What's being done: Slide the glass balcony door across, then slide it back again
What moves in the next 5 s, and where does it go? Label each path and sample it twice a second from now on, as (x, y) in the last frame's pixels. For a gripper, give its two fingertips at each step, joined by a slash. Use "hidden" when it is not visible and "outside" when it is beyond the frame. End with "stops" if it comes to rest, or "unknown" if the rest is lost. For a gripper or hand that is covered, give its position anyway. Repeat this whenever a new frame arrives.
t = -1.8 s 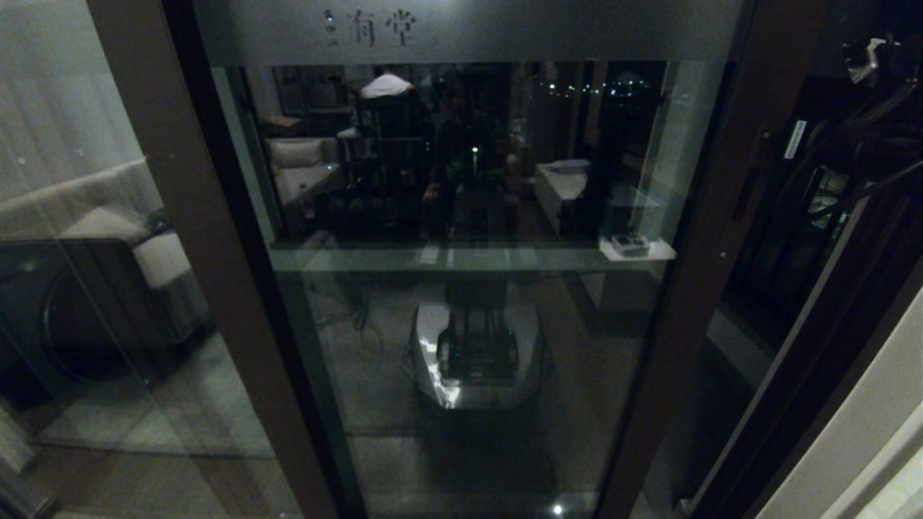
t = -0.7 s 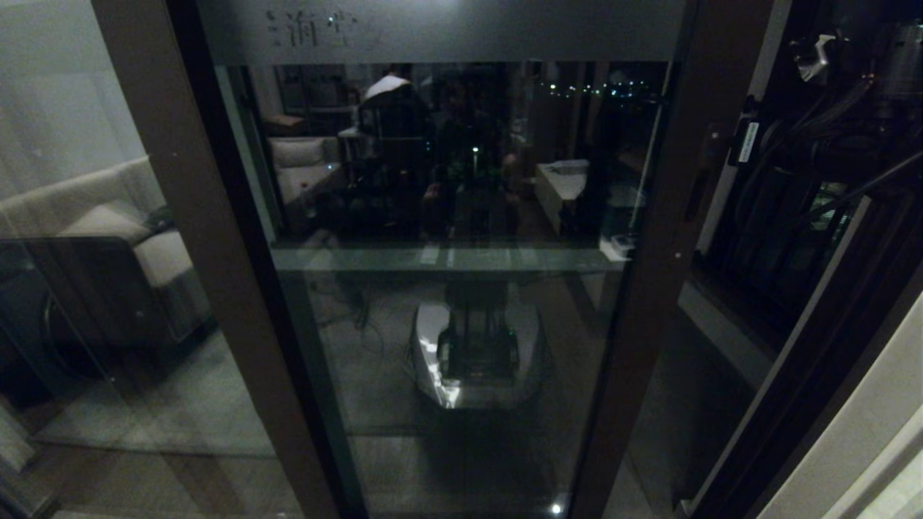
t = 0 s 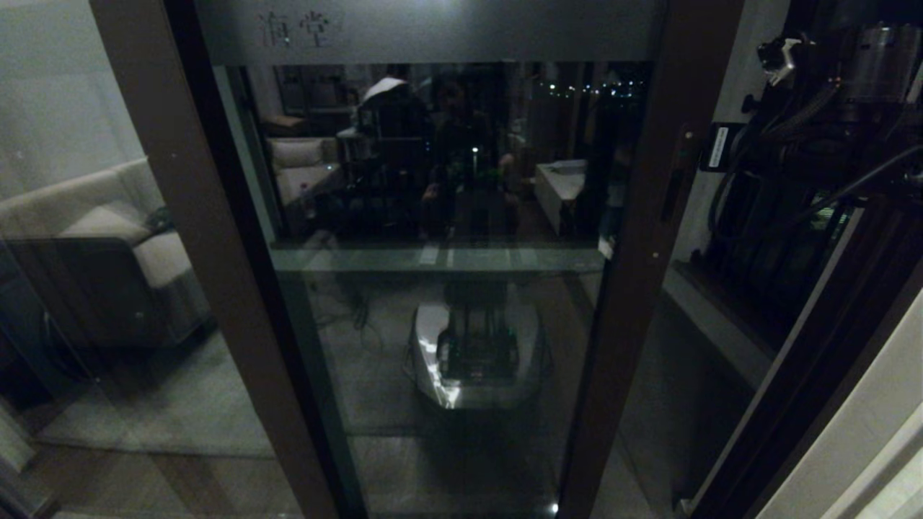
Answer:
sliding glass door: (450, 242) (440, 242) (429, 242) (418, 242) (407, 242) (398, 242) stops
robot's right gripper: (667, 136)/(669, 136) (644, 141)/(646, 141) (622, 144)/(624, 144) (596, 150)/(598, 150) (575, 152)/(577, 152) (559, 160)/(561, 160) (550, 164)/(552, 164) (552, 165)/(554, 165) (608, 173)/(610, 173) (831, 148)/(835, 148) outside

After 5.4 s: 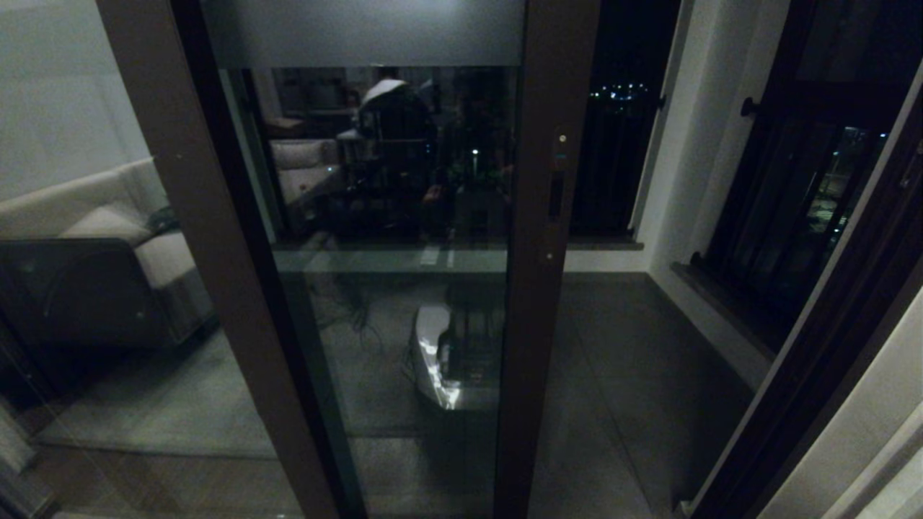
robot's left gripper: outside outside outside outside outside outside outside (73, 307)/(76, 309) (359, 116)/(362, 115) (532, 95)/(535, 95) (614, 182)/(616, 182)

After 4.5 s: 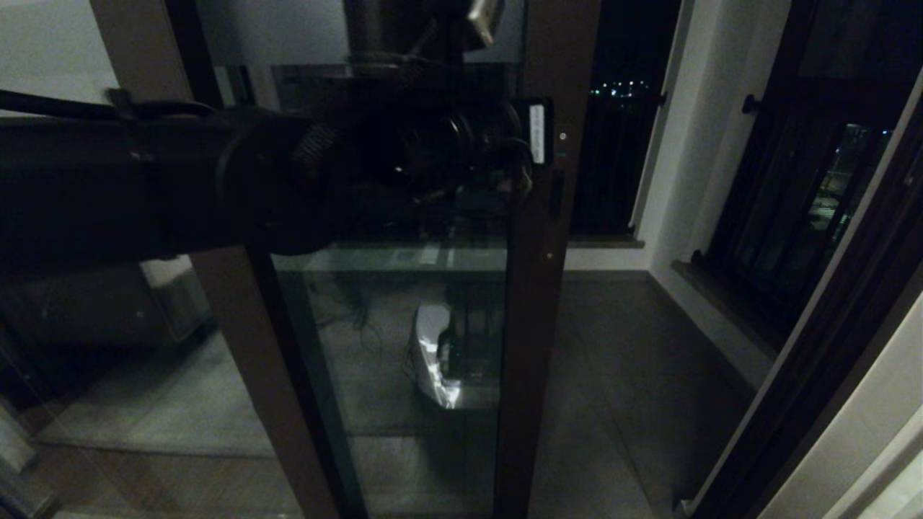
sliding glass door: (392, 242) (392, 242) (392, 242) (391, 242) (389, 242) (384, 242) (376, 242) (362, 242) (346, 242) (333, 244) (328, 244)
robot's left gripper: (541, 104)/(544, 104) (615, 182)/(618, 183) (604, 213)/(607, 214) (569, 230)/(571, 230) (554, 227)/(556, 227) (539, 220)/(541, 221) (524, 209)/(526, 209) (498, 202)/(500, 203) (475, 194)/(477, 194) (458, 190)/(460, 190) (442, 192)/(444, 193)

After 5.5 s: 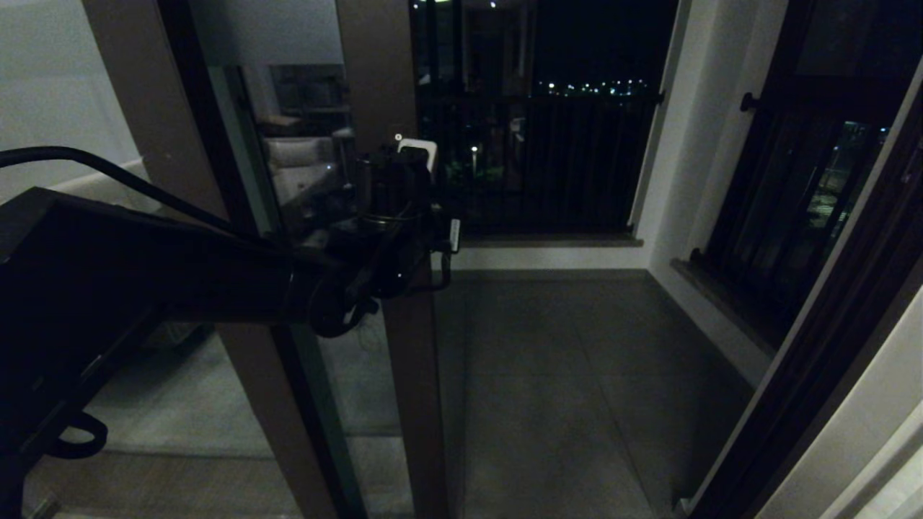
sliding glass door: (323, 244) (311, 245) (304, 245) (301, 245) (299, 245) (294, 246) (292, 247) (290, 247) stops
robot's left gripper: (419, 192)/(421, 192) (401, 185)/(403, 185) (391, 189)/(393, 189) (379, 189)/(381, 189) (367, 189)/(369, 189) (361, 192)/(363, 192) (358, 193)/(360, 193) (348, 198)/(350, 198) (343, 199)/(345, 200) (336, 199)/(338, 199) (331, 198)/(334, 198)

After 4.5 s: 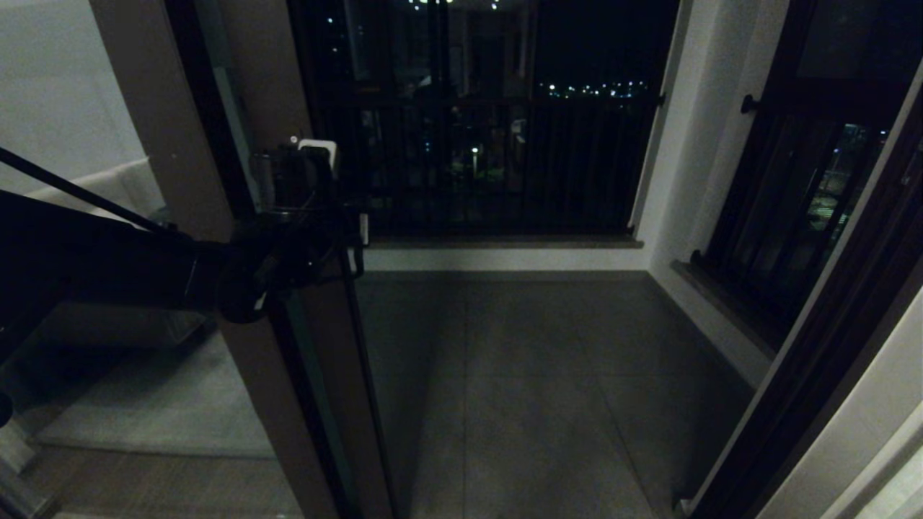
robot's left gripper: (336, 199)/(338, 199) (332, 198)/(334, 198) (325, 197)/(327, 197) (320, 197)/(323, 197) (319, 196)/(321, 196) (317, 196)/(320, 196) (254, 184)/(257, 184) (61, 248)/(65, 249) outside outside outside

